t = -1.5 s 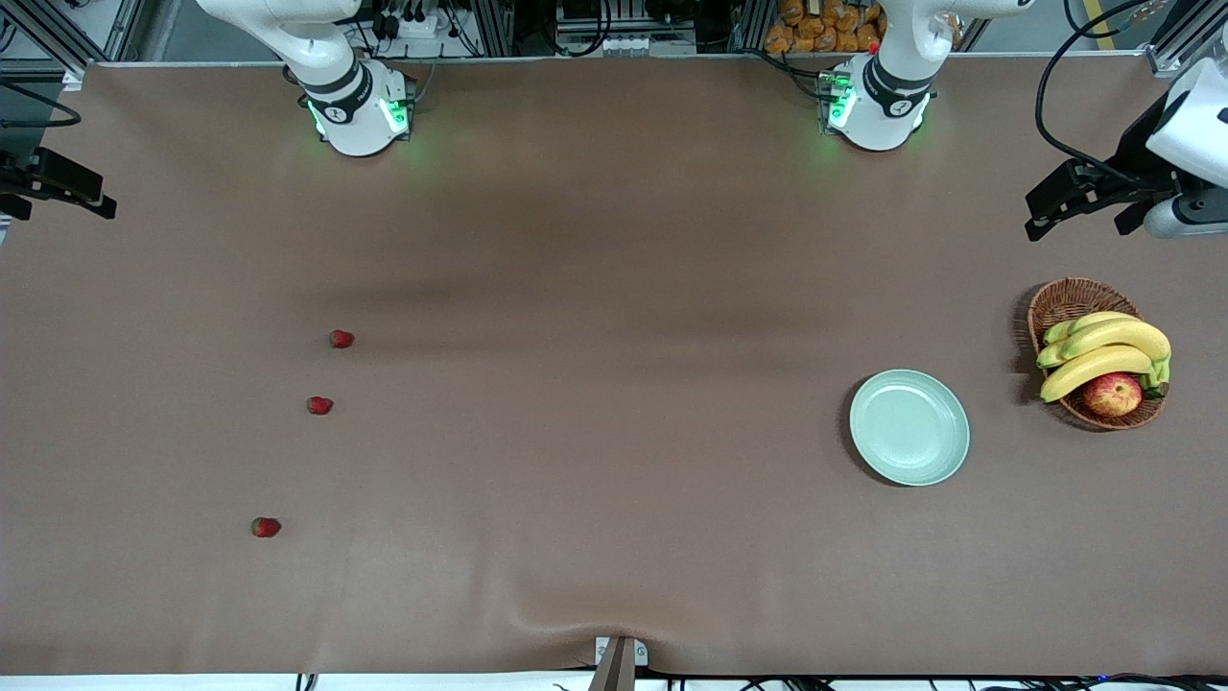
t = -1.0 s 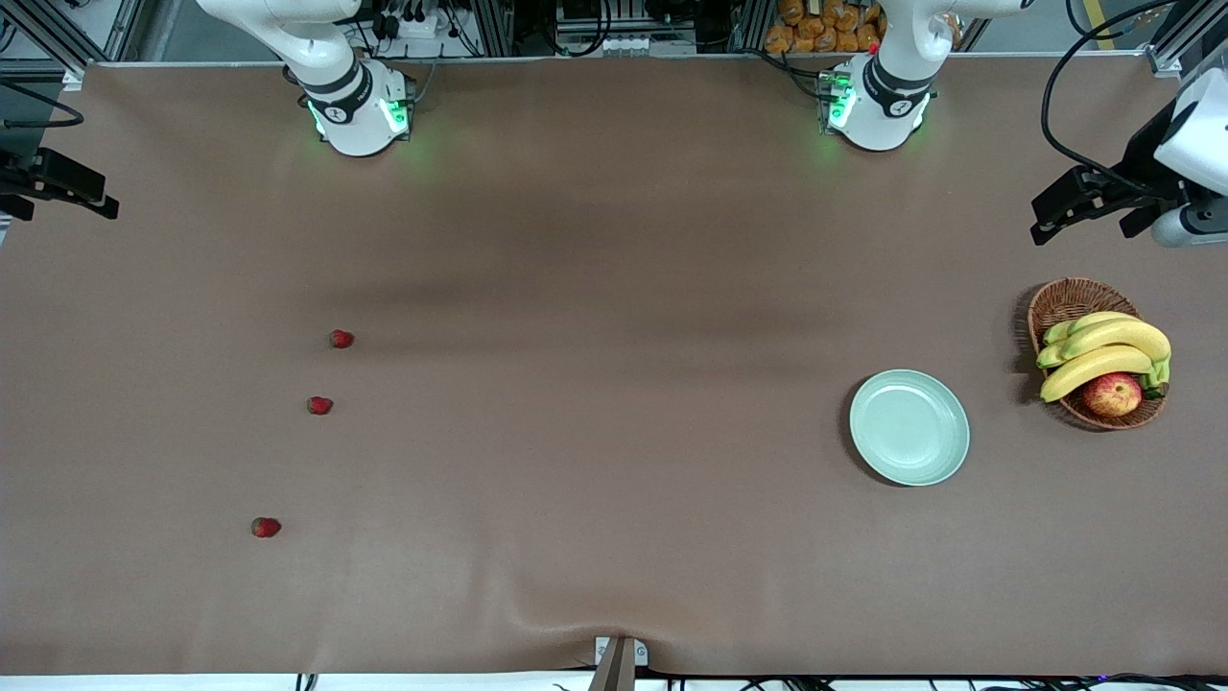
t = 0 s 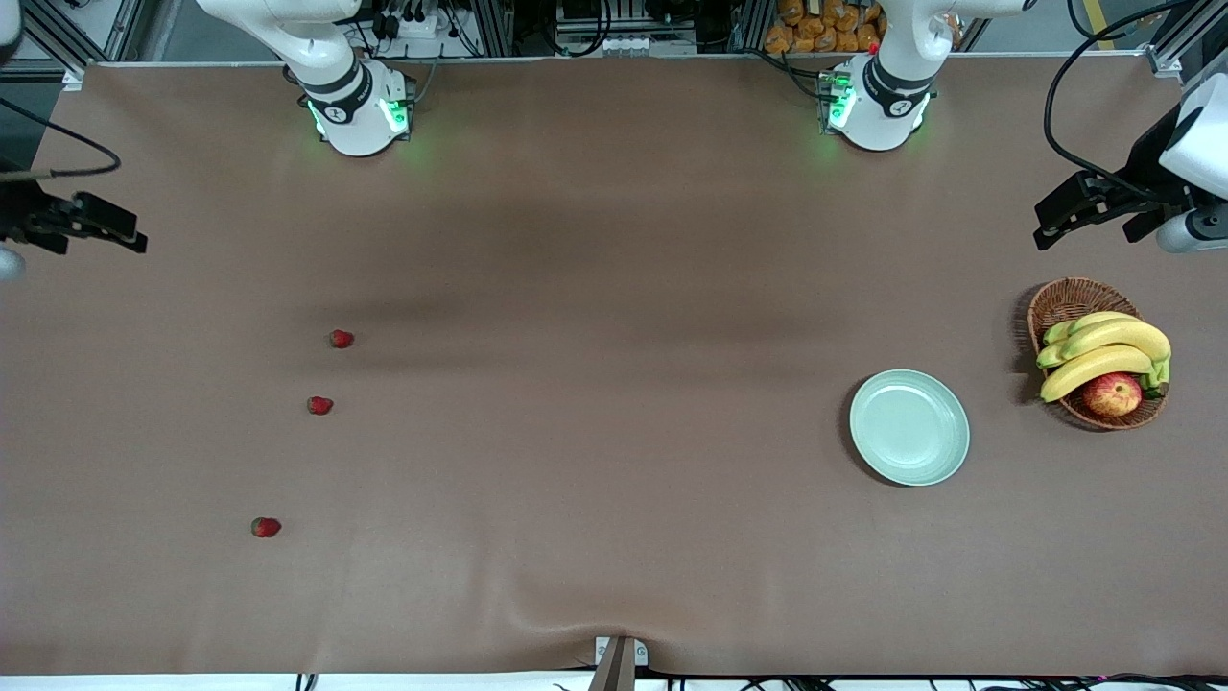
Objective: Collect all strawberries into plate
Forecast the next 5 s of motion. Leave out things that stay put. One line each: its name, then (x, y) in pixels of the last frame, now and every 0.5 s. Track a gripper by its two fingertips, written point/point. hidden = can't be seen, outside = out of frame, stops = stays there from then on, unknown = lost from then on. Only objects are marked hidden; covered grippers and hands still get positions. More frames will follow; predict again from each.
robot's right gripper: (73, 249)/(145, 248) (129, 341)/(193, 341) (189, 397)/(246, 397) (248, 404)/(300, 402) (276, 403)/(326, 402) (284, 407)/(333, 406) (285, 406)/(333, 405) (293, 406)/(329, 405) (304, 406)/(321, 406) (309, 415)/(327, 414) (394, 420)/(411, 417)

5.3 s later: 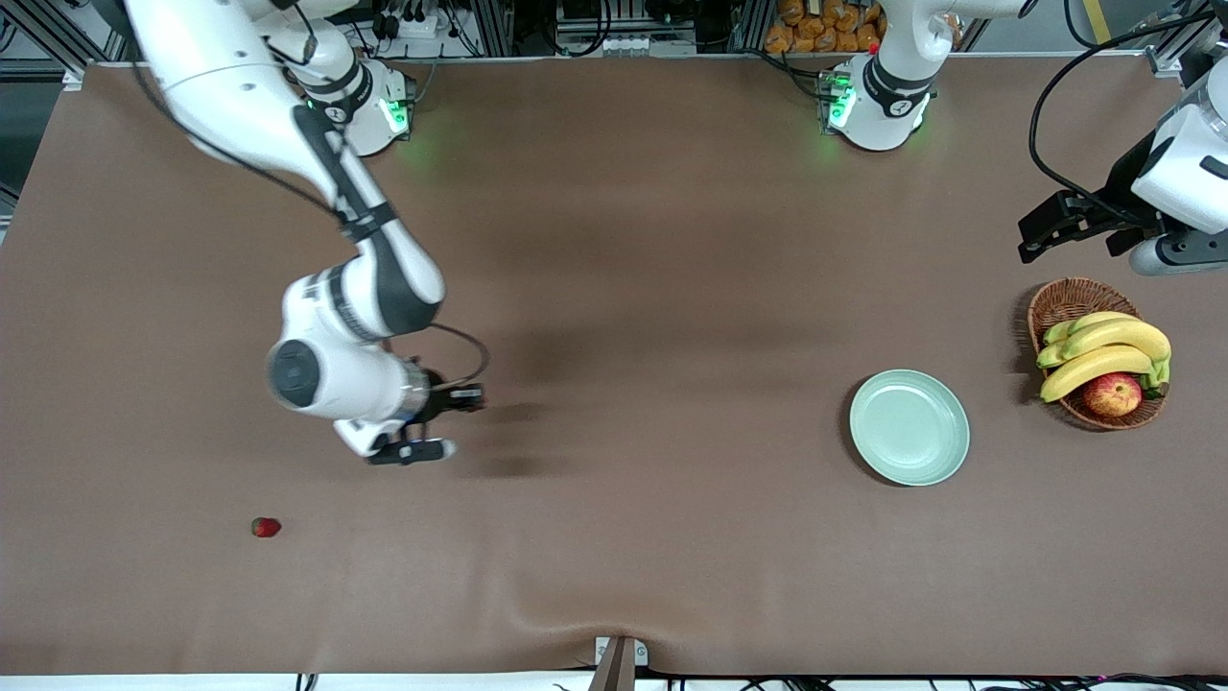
robot's left gripper: (1024, 257)/(1105, 250) (1018, 263)/(1098, 256) (1003, 276)/(1082, 269) (987, 281)/(1066, 275) (980, 291)/(1058, 285) (941, 302)/(1017, 293) (829, 321)/(896, 302) (713, 354)/(768, 325) (675, 390)/(713, 350) (669, 398)/(690, 351) (695, 410)/(699, 359)
robot's right gripper: (462, 405)/(479, 403) (578, 382)/(595, 383) (655, 367)/(671, 371) (676, 366)/(692, 371) (665, 361)/(703, 374) (608, 399)/(656, 415) (450, 450)/(504, 464) (301, 502)/(357, 503) (248, 529)/(304, 513) (233, 540)/(287, 517) (229, 546)/(281, 519)

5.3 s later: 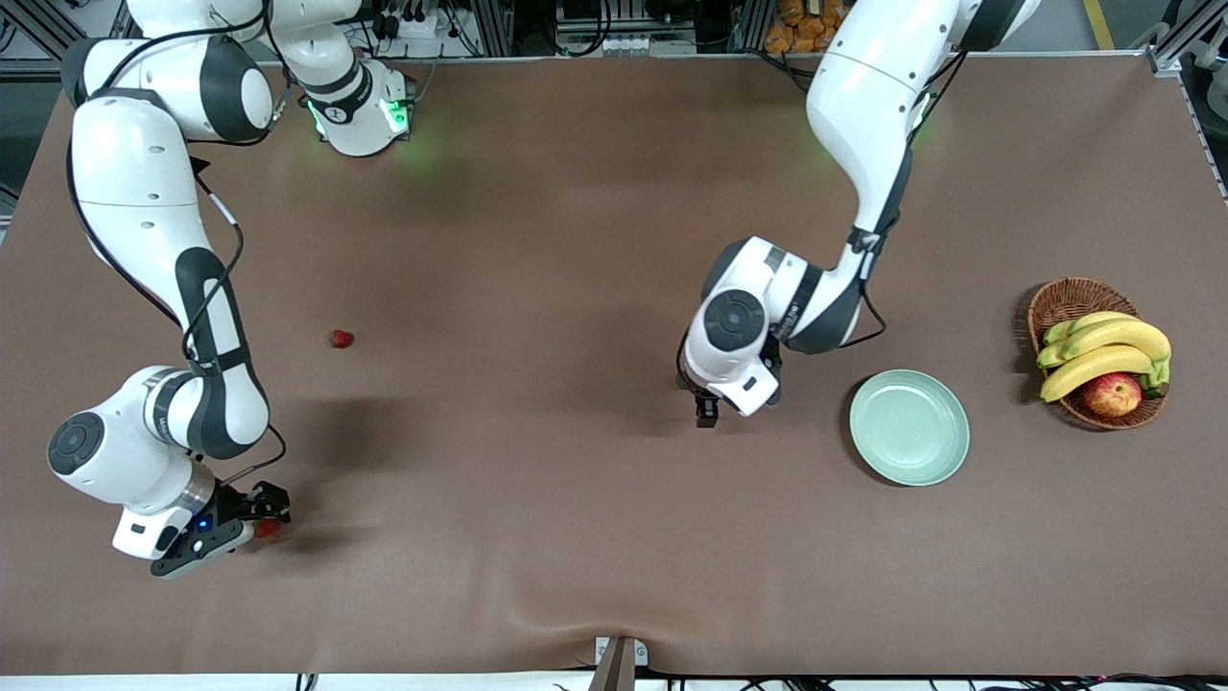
red strawberry: (267, 526) (267, 526) (267, 526) (267, 526) (267, 526) (268, 529) (297, 530) (397, 509) hidden hidden hidden
robot's left gripper: (702, 411)/(701, 361) (693, 396)/(690, 347) (691, 390)/(688, 343) (689, 390)/(686, 347) (686, 389)/(683, 357) (690, 396)/(689, 379) (770, 401)/(770, 382) (834, 408)/(838, 389) (892, 422)/(899, 404) (918, 440)/(927, 425) (918, 450)/(928, 435)
robot's right gripper: (232, 546)/(284, 519) (244, 541)/(293, 514) (242, 544)/(292, 517) (241, 541)/(290, 514) (247, 539)/(288, 516) (261, 533)/(279, 522) (281, 540)/(299, 528) (378, 523)/(396, 510) (510, 470)/(530, 463) (614, 400)/(633, 397) (661, 340)/(680, 340)

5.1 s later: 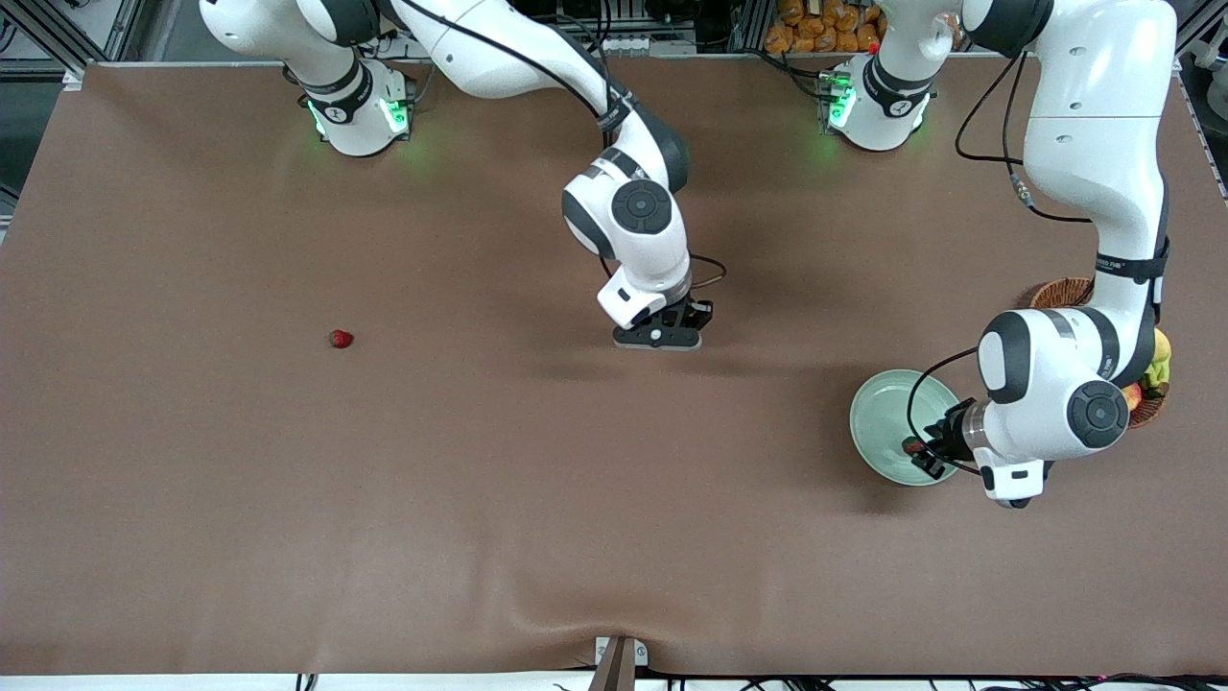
robot's left gripper: (916, 453)/(929, 434) (924, 462)/(955, 419) (853, 438)/(890, 394) (777, 415)/(809, 368) (708, 397)/(731, 348) (695, 370)/(710, 322) (687, 359)/(701, 313) (688, 351)/(699, 317) (692, 342)/(697, 327) (708, 369)/(715, 352) (807, 387)/(817, 372)
robot's right gripper: (664, 335)/(683, 336) (681, 316)/(699, 317) (680, 335)/(700, 337) (612, 340)/(665, 350) (477, 382)/(536, 388) (337, 382)/(394, 390) (296, 360)/(347, 371) (294, 342)/(341, 352) (326, 322)/(367, 333) (318, 329)/(359, 340) (319, 330)/(359, 341)

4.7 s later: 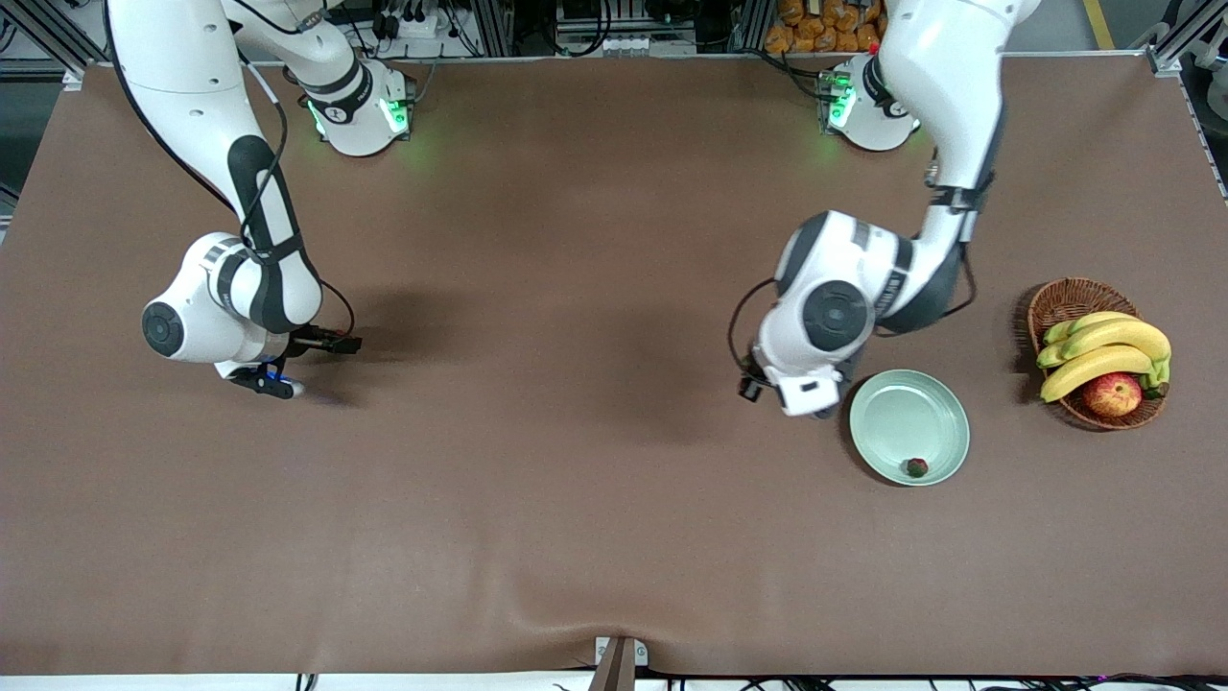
red strawberry: hidden hidden hidden hidden (881, 430) (886, 451) stops
red strawberry: (340, 340) (340, 340) (340, 341) (338, 369) (401, 405) (512, 424) (616, 405) hidden (666, 405) (666, 405) hidden
robot's left gripper: (748, 375)/(756, 358) (841, 396)/(853, 381) (900, 416)/(914, 404) (897, 423)/(911, 413) (892, 436)/(925, 413) (893, 436)/(934, 405) (871, 418)/(916, 386) (813, 405)/(852, 367) (766, 398)/(802, 357) (721, 424)/(749, 380) (647, 428)/(681, 392)
robot's right gripper: (318, 330)/(358, 341) (324, 331)/(359, 340) (336, 334)/(351, 338) (334, 360)/(349, 362) (394, 406)/(411, 404) (509, 430)/(526, 427) (613, 401)/(630, 399) (652, 395)/(672, 393) (620, 413)/(668, 411) (493, 443)/(546, 445) (333, 413)/(389, 414)

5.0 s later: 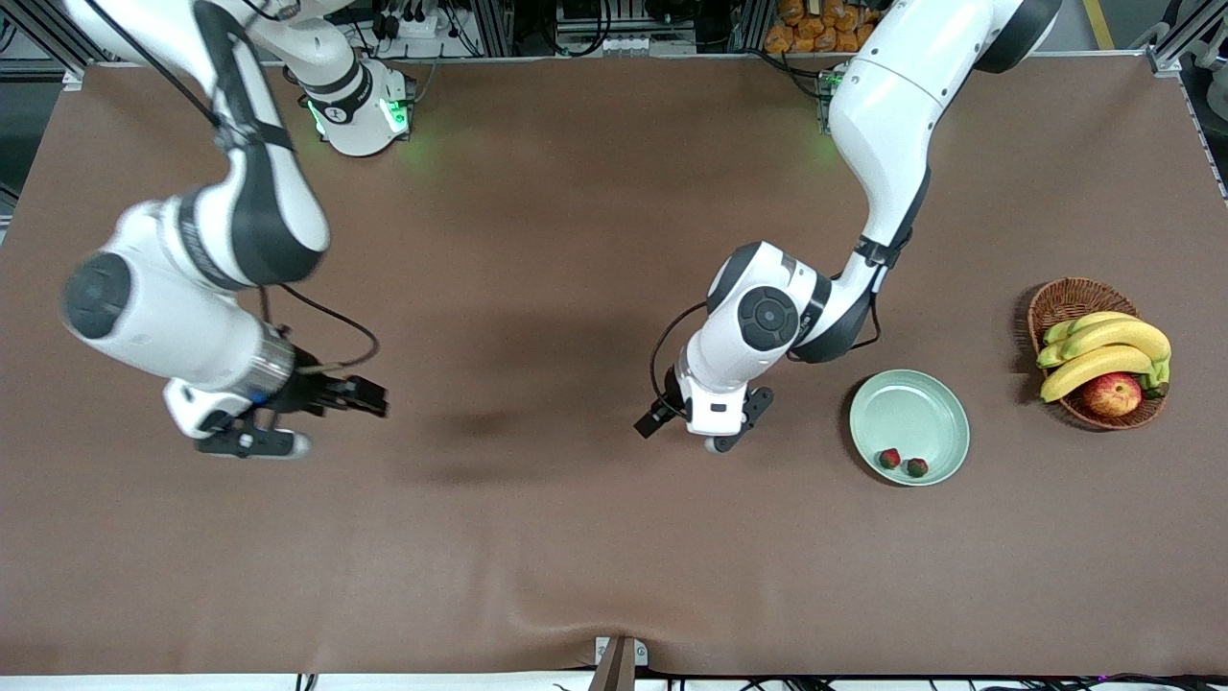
robot's left gripper: (646, 427)/(681, 392) (648, 421)/(697, 407) (649, 413)/(692, 406) (657, 409)/(680, 405) (664, 420)/(682, 417) (767, 423)/(787, 417) (886, 397)/(905, 393) (892, 392)/(910, 388) (896, 408)/(939, 398) (919, 428)/(983, 417) (958, 348)/(1036, 333)
robot's right gripper: (330, 412)/(387, 413) (151, 341)/(216, 333) (85, 284)/(159, 276) (77, 275)/(151, 266) (80, 268)/(153, 261) (77, 252)/(150, 246) (70, 229)/(144, 224) (71, 227)/(145, 223) (67, 224)/(143, 222) (45, 222)/(124, 220) (35, 220)/(113, 220)

